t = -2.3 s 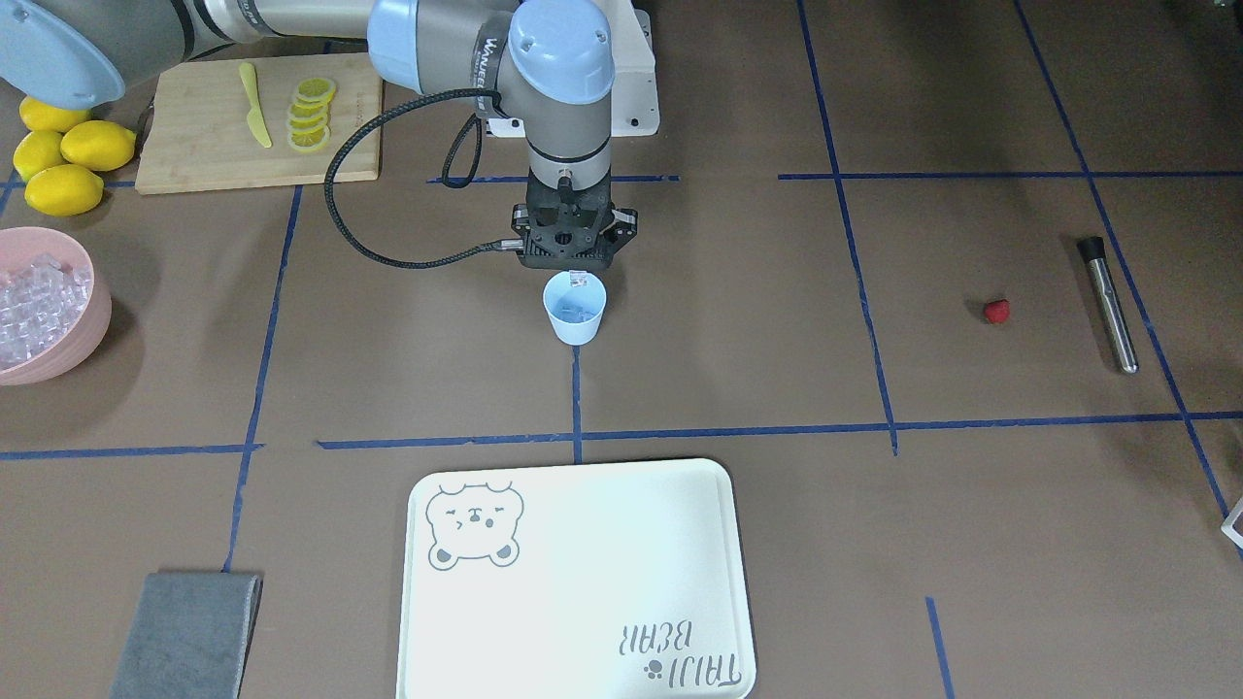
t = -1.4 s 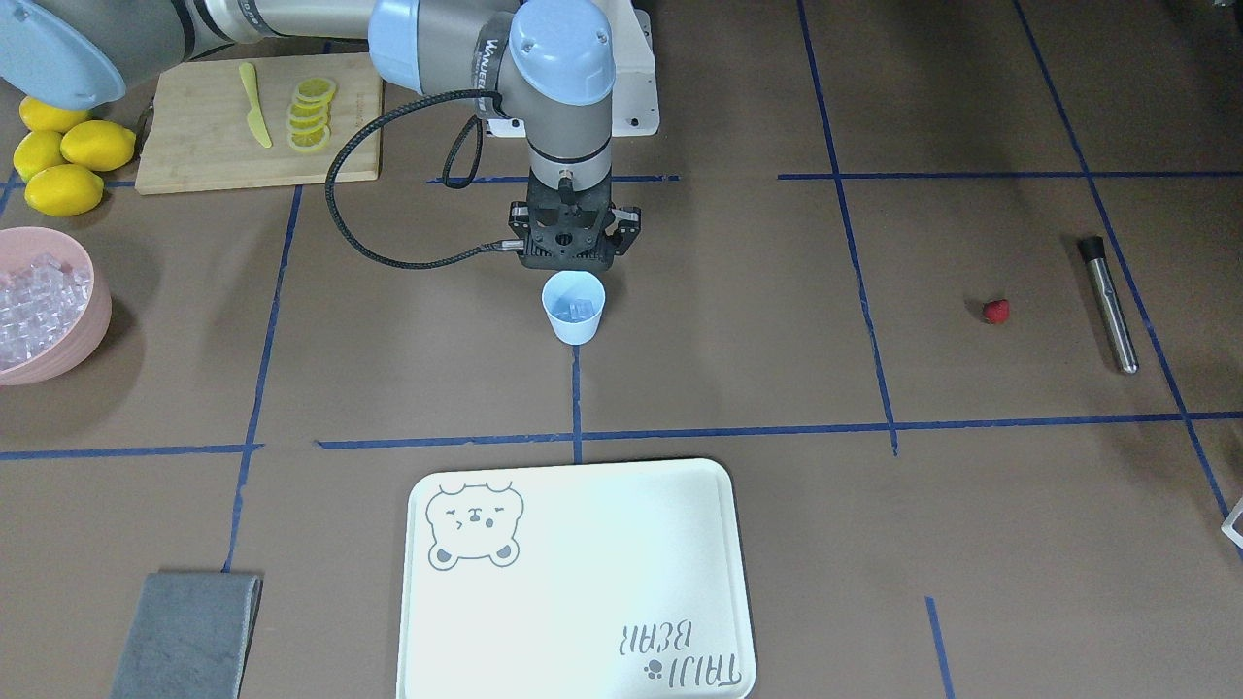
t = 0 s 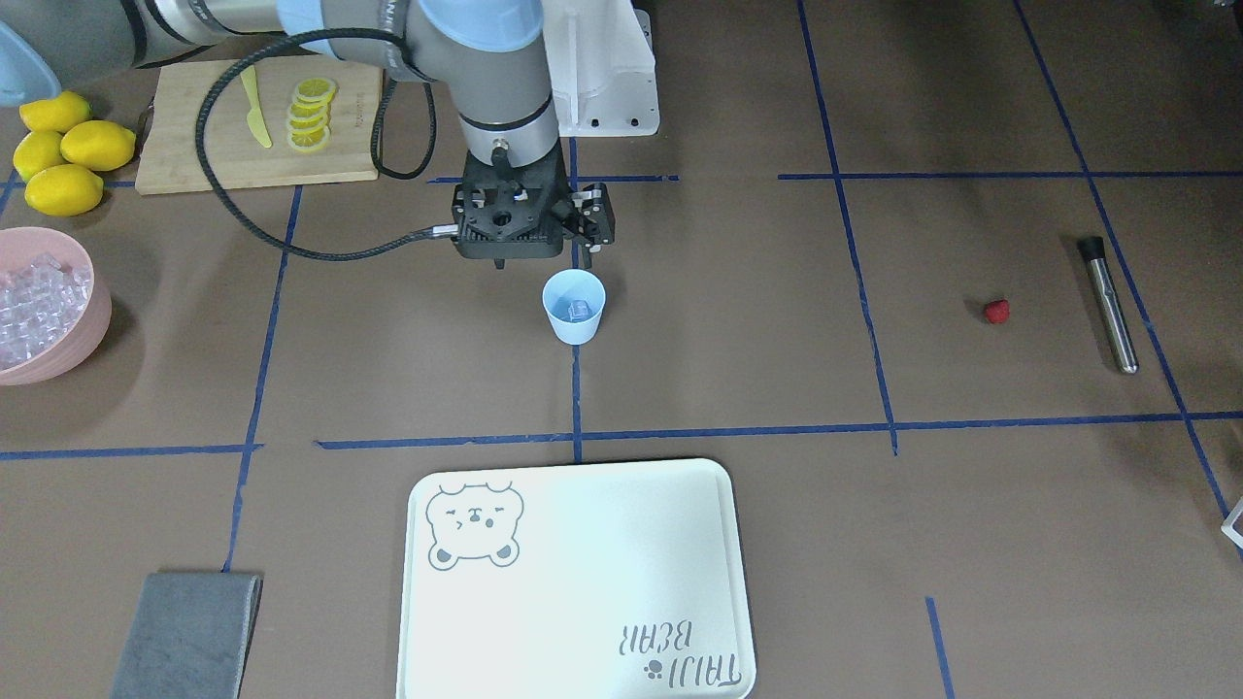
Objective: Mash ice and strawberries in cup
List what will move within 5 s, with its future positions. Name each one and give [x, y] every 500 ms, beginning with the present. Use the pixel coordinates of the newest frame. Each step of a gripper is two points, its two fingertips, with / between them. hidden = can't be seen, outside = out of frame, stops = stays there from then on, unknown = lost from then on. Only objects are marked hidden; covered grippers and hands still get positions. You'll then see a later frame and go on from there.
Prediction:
red strawberry: [996, 311] [996, 311] [996, 311] [996, 311] [996, 311] [996, 311] [996, 310] [996, 309] [936, 299] [845, 284] [756, 278]
robot's left gripper: outside [1232, 229]/[1161, 220] [1118, 265]/[1052, 264] [1043, 307]/[982, 309] [1020, 315]/[961, 317] [1020, 314]/[962, 317] [1019, 314]/[968, 317] [1003, 318]/[982, 319] [997, 306]/[976, 307] [919, 305]/[895, 307] [739, 276]/[714, 281]
robot's right gripper: [582, 267]/[502, 267] [418, 288]/[330, 298] [173, 297]/[75, 318] outside outside outside outside outside outside outside outside

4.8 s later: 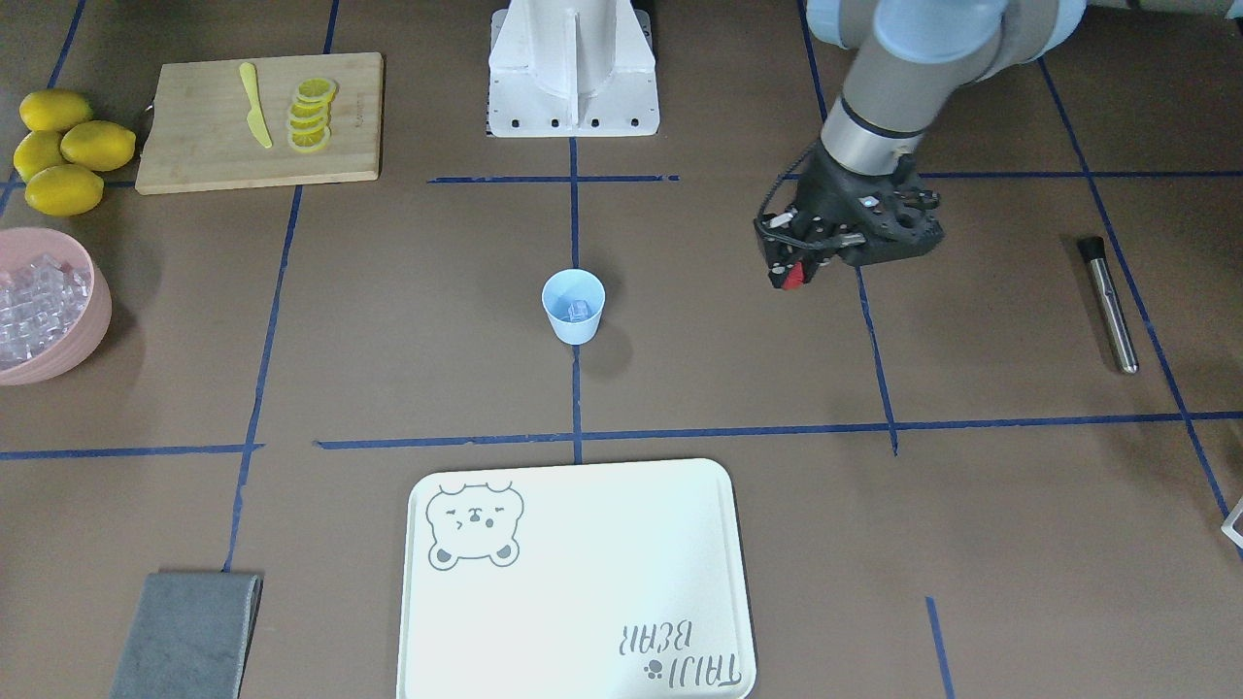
red strawberry: [792, 276] [705, 282] [619, 288] [581, 284] [580, 292] [581, 303] [582, 313] stops
robot's left gripper: [803, 284]/[778, 288] [678, 282]/[653, 288] [616, 296]/[592, 302] [588, 287]/[565, 292] [586, 285]/[563, 291] [601, 287]/[553, 297] [610, 280]/[541, 293] [686, 302]/[616, 316] [872, 313]/[800, 317] [1079, 317]/[1004, 311] [1164, 322]/[1092, 316]

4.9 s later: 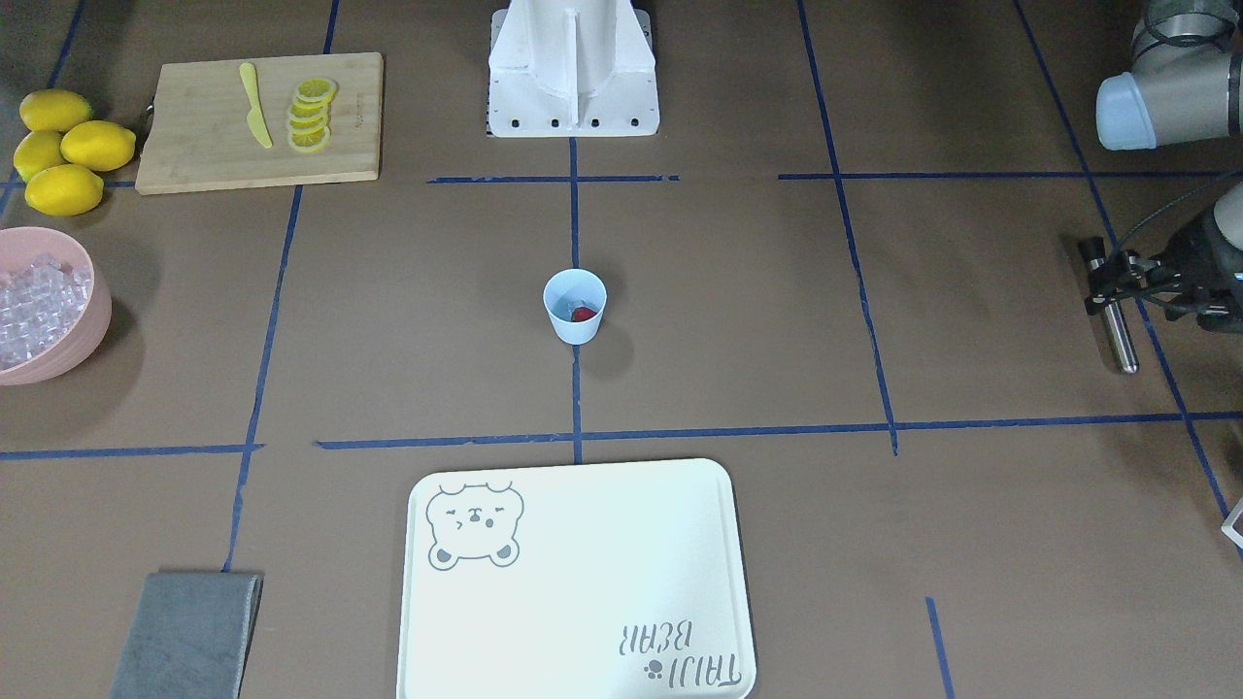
steel muddler with black tip: [1109, 303] [1109, 303] [1109, 303] [1109, 303] [1109, 303] [1109, 303] [1109, 303] [1103, 304] [1076, 308] [1049, 312] [955, 299]
robot's left gripper: [1161, 318]/[1088, 312] [1175, 341]/[1107, 337] [1181, 336]/[1116, 335] [1176, 335]/[1116, 338] [1155, 334]/[1097, 335] [1147, 336]/[1088, 336] [1132, 339]/[1095, 339] [1118, 342]/[1100, 342] [1132, 356]/[1109, 351] [1117, 369]/[1088, 359] [963, 346]/[933, 334]

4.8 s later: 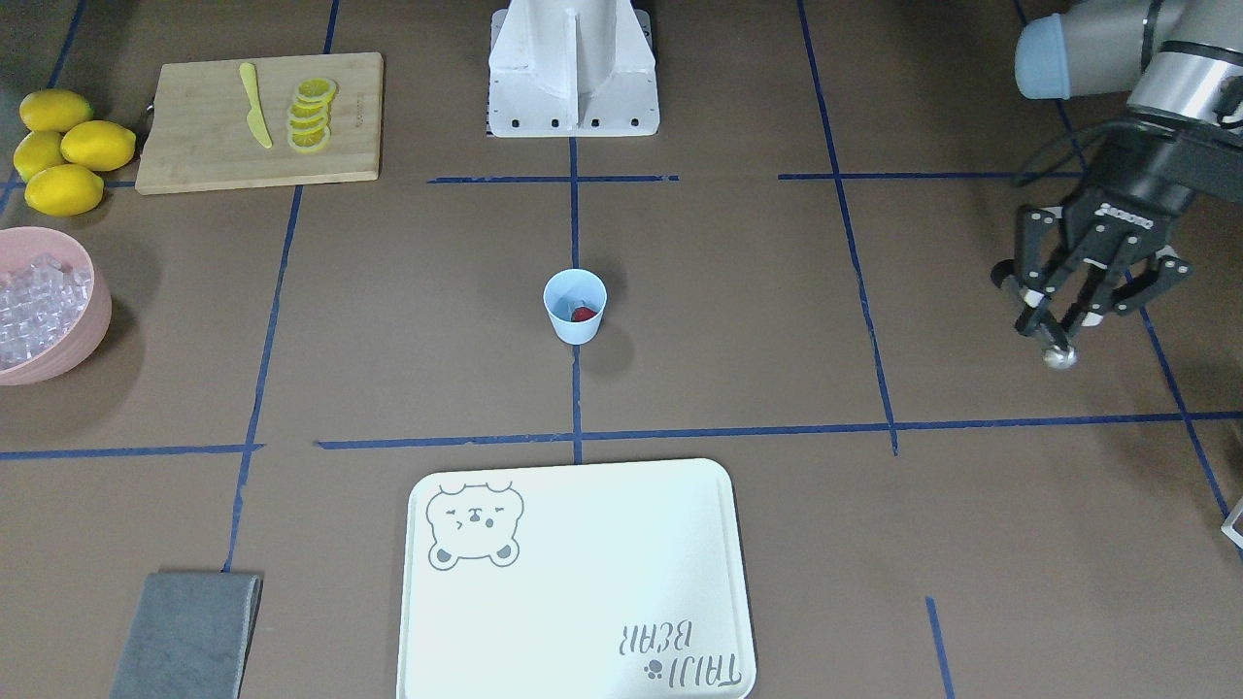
steel muddler with black tip: [1033, 315] [844, 277] [734, 219] [645, 174] [604, 199] [597, 216] [590, 233] [584, 250] [583, 263] [581, 276] [580, 282]
robot's left gripper: [1055, 354]/[1024, 343] [857, 311]/[828, 299] [732, 227]/[703, 210] [659, 183]/[633, 167] [613, 208]/[588, 192] [614, 223]/[588, 210] [598, 237]/[572, 225] [593, 256]/[566, 244] [584, 269]/[558, 258] [586, 279]/[561, 269] [587, 287]/[563, 277]

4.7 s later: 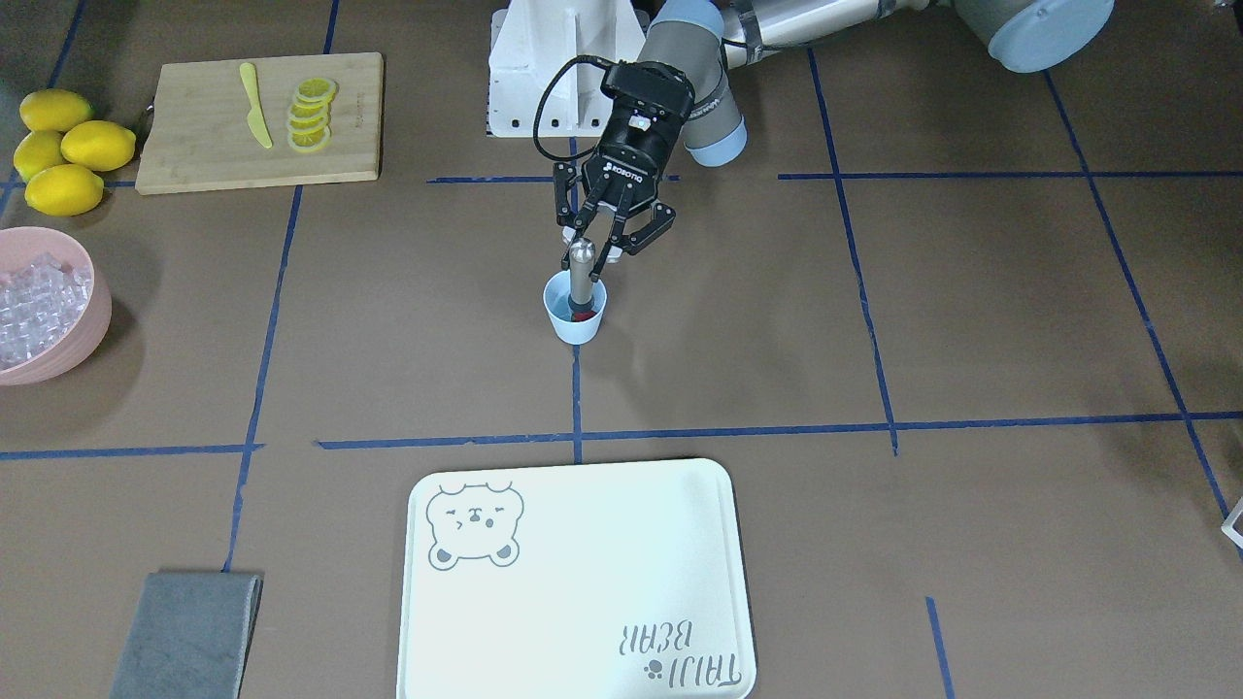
steel muddler with black tip: [581, 280] [580, 283] [579, 286] [578, 288] [573, 280] [569, 273] [570, 252] [627, 259] [734, 297] [840, 336] [960, 320]
robot's left gripper: [587, 283]/[563, 272] [587, 288]/[562, 278] [587, 293]/[563, 283] [585, 295]/[561, 285] [583, 295]/[559, 285] [580, 290]/[556, 280] [572, 261]/[547, 248] [599, 253]/[573, 234] [697, 330]/[671, 311] [845, 389]/[822, 375] [993, 366]/[975, 362]

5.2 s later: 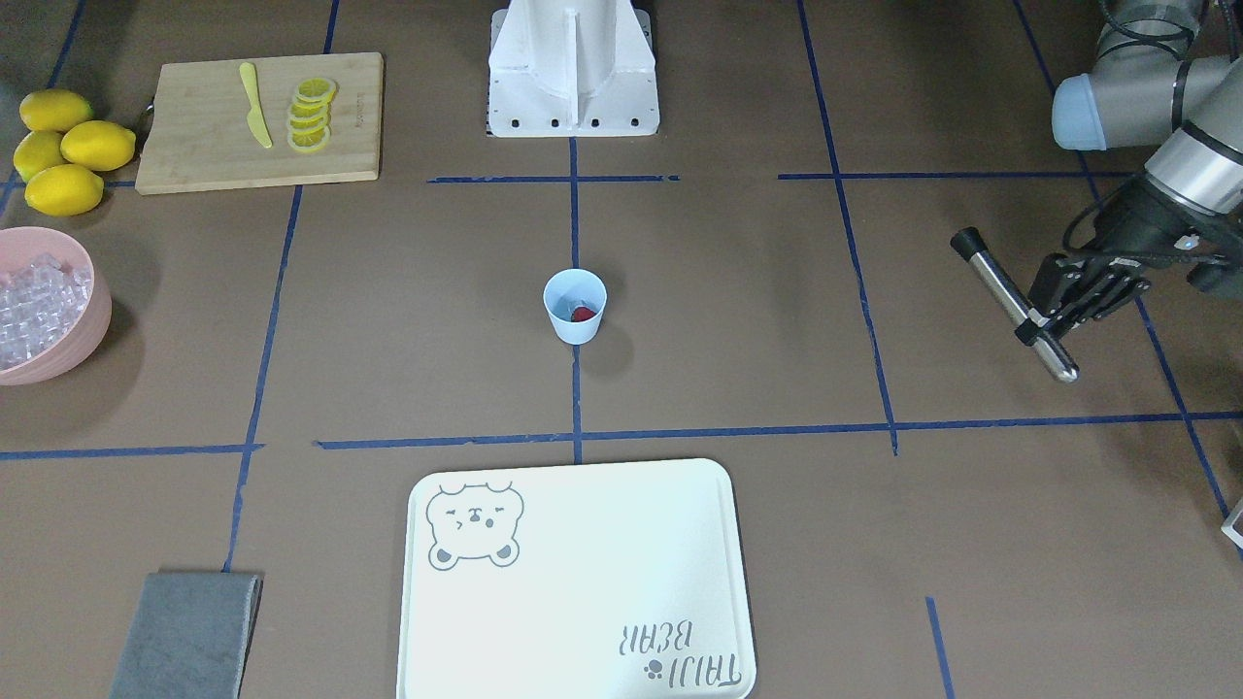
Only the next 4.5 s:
steel muddler with black tip: [1014, 303] [1051, 290] [1087, 277] [1114, 274] [1129, 282] [1122, 291] [1109, 299] stops
robot's left gripper: [1033, 349]/[1016, 347] [1079, 318]/[1061, 318] [1105, 306]/[1084, 306] [1130, 314]/[1109, 315] [1146, 319]/[1124, 320] [1161, 317]/[1114, 320] [1180, 309]/[1109, 310] outside/[1194, 265] outside outside

